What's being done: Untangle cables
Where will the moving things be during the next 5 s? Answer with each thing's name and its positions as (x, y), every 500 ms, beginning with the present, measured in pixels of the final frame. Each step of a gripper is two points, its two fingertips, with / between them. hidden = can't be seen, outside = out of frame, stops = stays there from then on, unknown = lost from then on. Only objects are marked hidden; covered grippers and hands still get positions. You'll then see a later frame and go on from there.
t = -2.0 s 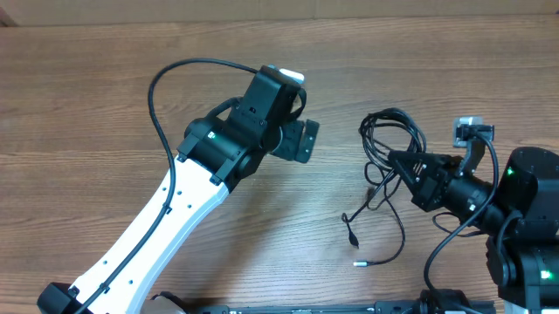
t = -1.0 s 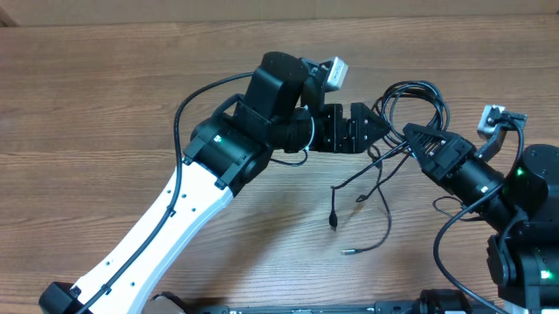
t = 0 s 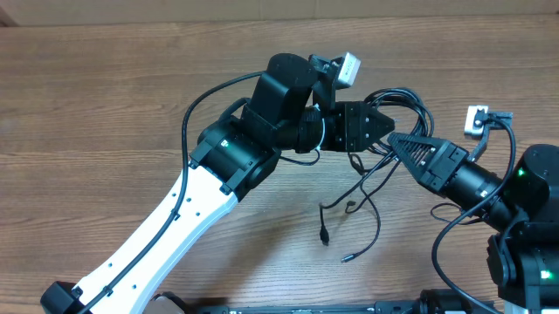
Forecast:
black cable with silver plugs: (393, 140) (387, 142) (363, 155) (360, 160) (359, 161) (358, 163) (358, 164) (359, 165) (365, 166) (372, 167) (360, 162)
thin black cable: (383, 151) (376, 153) (351, 162) (350, 166) (352, 168) (353, 170) (352, 172) (350, 174) (356, 174) (364, 174) (356, 173)
black USB cable: (390, 139) (383, 141) (357, 153) (355, 157) (355, 158) (356, 159) (357, 161) (358, 163) (364, 163) (371, 164) (363, 164)
robot's left gripper: (378, 126)/(391, 126) (384, 125)/(385, 125) (347, 140)/(348, 140) (353, 142)/(353, 142) (366, 147)/(367, 147) (349, 149)/(350, 149) (320, 138)/(320, 138) (340, 146)/(340, 146) (364, 150)/(364, 150) (359, 146)/(359, 146) (330, 141)/(330, 141)
robot's right gripper: (392, 139)/(392, 139) (386, 141)/(392, 144) (381, 150)/(408, 153) (385, 155)/(408, 148) (397, 151)/(399, 151) (395, 156)/(395, 156) (396, 164)/(396, 164) (383, 168)/(415, 160) (387, 170)/(404, 163) (395, 168)/(395, 168) (395, 171)/(395, 171)

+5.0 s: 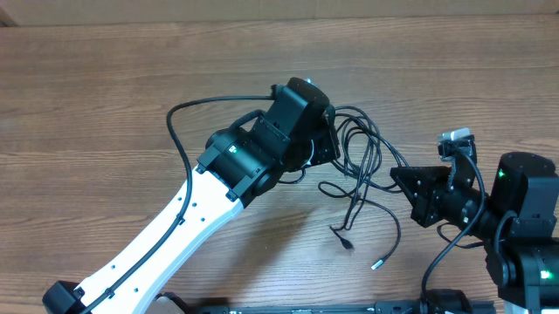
black cable with silver plugs: (360, 162) (355, 162) (361, 166) (366, 170) (373, 174) (378, 173) (370, 171) (353, 166) (348, 166) (357, 167) (366, 165)
thin black cable: (356, 173) (357, 173) (358, 176) (360, 180) (363, 183) (370, 184) (366, 184) (354, 187) (347, 183) (350, 183) (357, 178)
black USB cable: (363, 164) (366, 163) (368, 168) (370, 173) (374, 177) (379, 178) (375, 177) (364, 176) (361, 175) (364, 177) (371, 175)
robot's left gripper: (330, 141)/(330, 141) (322, 141)/(322, 141) (316, 139)/(317, 139) (344, 149)/(344, 149) (365, 158)/(365, 158) (371, 158)/(372, 158) (351, 152)/(351, 152) (325, 152)/(325, 152) (324, 149)/(324, 149) (343, 149)/(343, 149) (350, 144)/(350, 144)
robot's right gripper: (395, 171)/(395, 171) (405, 174)/(405, 174) (404, 172)/(431, 175) (385, 181)/(413, 174) (387, 182)/(407, 175) (397, 179)/(398, 178) (396, 181)/(396, 181) (395, 183)/(395, 183) (386, 185)/(406, 178) (391, 182)/(419, 176) (391, 179)/(414, 177)

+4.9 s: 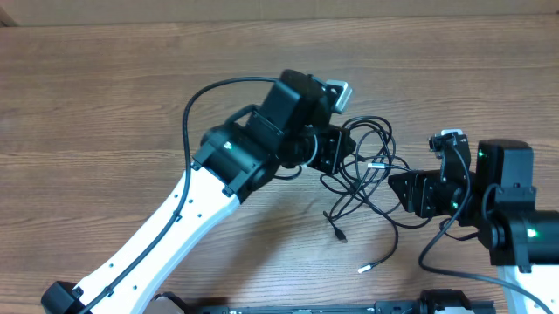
black cable with silver plugs: (367, 166) (362, 162) (357, 158) (347, 152) (328, 141) (299, 130) (316, 145) (333, 160) (341, 162) (347, 159) (351, 162)
thin black cable: (357, 179) (354, 174) (350, 169) (344, 165) (332, 158) (299, 153) (311, 166) (324, 180) (332, 184) (336, 187) (338, 194)
black USB cable: (371, 176) (370, 170) (368, 164) (361, 156) (347, 147) (313, 146) (321, 158) (329, 169) (334, 172) (337, 172) (339, 177)
robot's left gripper: (352, 146)/(352, 146) (358, 153)/(358, 153) (347, 145)/(348, 145) (324, 127)/(324, 127) (285, 102)/(285, 102) (272, 105)/(272, 104) (308, 131)/(308, 131) (324, 143)/(324, 143) (338, 146)/(338, 146) (349, 147)/(349, 147) (349, 145)/(349, 145)
robot's right gripper: (392, 180)/(415, 177) (392, 157)/(417, 155) (410, 164)/(436, 174) (416, 174)/(448, 192) (419, 177)/(454, 197) (420, 173)/(459, 196) (370, 172)/(400, 171) (354, 189)/(371, 168) (357, 188)/(372, 170) (357, 187)/(368, 173) (361, 184)/(361, 184)

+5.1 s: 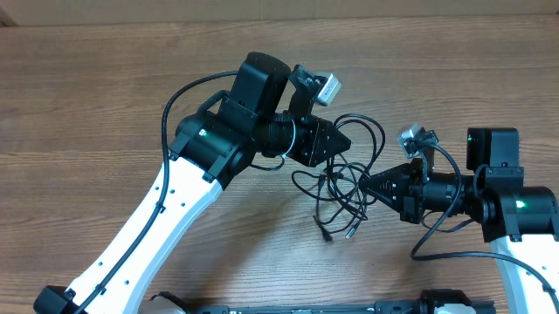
black cable with silver plugs: (352, 162) (346, 166) (341, 169) (336, 169) (335, 170) (345, 170) (363, 175) (369, 154) (365, 151) (363, 153) (363, 143)
thin black cable: (338, 194) (338, 197) (337, 200) (331, 203) (328, 204) (335, 200) (347, 205) (350, 189) (341, 188) (334, 212) (334, 210)
black USB cable: (339, 178) (337, 180) (335, 181) (327, 182) (324, 183) (330, 183) (347, 186) (350, 172) (346, 170) (343, 177) (344, 172)
robot's left gripper: (349, 145)/(349, 145) (340, 152)/(341, 152) (331, 156)/(331, 156) (310, 159)/(310, 159) (305, 158)/(305, 158) (322, 151)/(322, 151) (356, 160)/(356, 160) (362, 132)/(362, 132) (362, 116)/(362, 117) (361, 121)/(361, 121) (364, 105)/(364, 105)
robot's right gripper: (361, 185)/(361, 185) (360, 168)/(360, 168) (361, 143)/(361, 143) (394, 118)/(394, 118) (443, 104)/(443, 104) (419, 138)/(429, 131) (399, 175)/(416, 151) (393, 188)/(411, 168) (395, 182)/(413, 167) (399, 166)/(417, 157) (396, 170)/(414, 159)

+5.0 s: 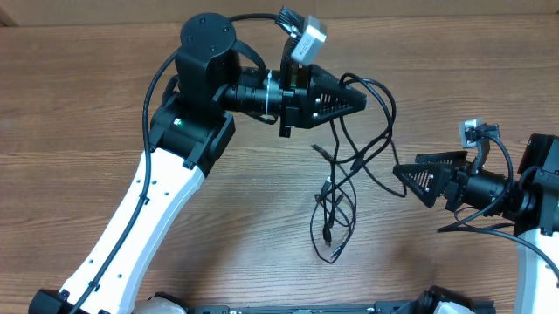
black cable with silver plugs: (363, 142) (369, 144) (327, 122) (315, 100) (279, 122) (254, 151) (244, 158) (242, 158) (240, 159) stops
thin black cable: (335, 209) (336, 209) (325, 201) (322, 181) (310, 177) (300, 179) stops
black USB cable: (344, 172) (348, 172) (319, 161) (316, 135) (279, 131) (264, 120) stops
robot's left gripper: (365, 104)/(365, 104) (379, 108)/(379, 108) (331, 74)/(331, 74) (308, 28)/(308, 28) (246, 24)/(268, 22) (184, 95)/(231, 81) (181, 130)/(225, 115) (183, 139)/(225, 127) (199, 144)/(235, 137) (191, 141)/(230, 139) (174, 143)/(213, 135)
robot's right gripper: (395, 170)/(414, 159) (390, 164)/(417, 160) (420, 161)/(457, 186) (416, 161)/(452, 186) (415, 161)/(451, 186) (403, 158)/(436, 179) (399, 154)/(430, 171) (395, 149)/(423, 166) (360, 133)/(386, 145) (310, 121)/(336, 137) (267, 118)/(293, 132)

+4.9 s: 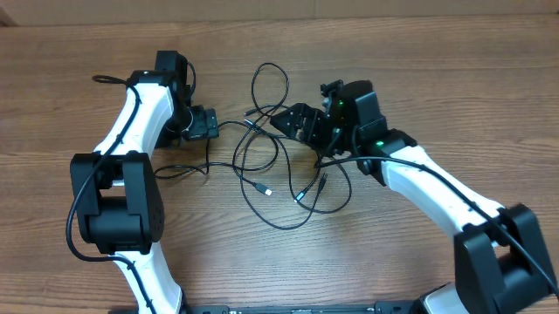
black cable with silver plugs: (236, 159) (236, 159) (236, 159) (236, 159) (236, 159) (235, 159) (238, 154) (255, 147) (285, 159) stops
thin black cable: (300, 179) (300, 179) (300, 179) (300, 179) (300, 179) (299, 178) (302, 174) (317, 171) (329, 181) stops
black USB cable: (265, 120) (265, 120) (265, 120) (265, 120) (265, 120) (264, 120) (268, 108) (300, 85) (388, 87) (422, 122) hidden
robot's left gripper: (174, 143)/(213, 136) (171, 141)/(210, 133) (165, 143)/(203, 133) stops
robot's right gripper: (273, 120)/(299, 134) (248, 122)/(271, 136) (239, 128)/(258, 140) (232, 128)/(250, 138) (232, 130)/(245, 138) (238, 134)/(238, 134) (230, 124)/(230, 124) (315, 75)/(315, 75) (449, 62)/(449, 62) (518, 61)/(519, 61) outside

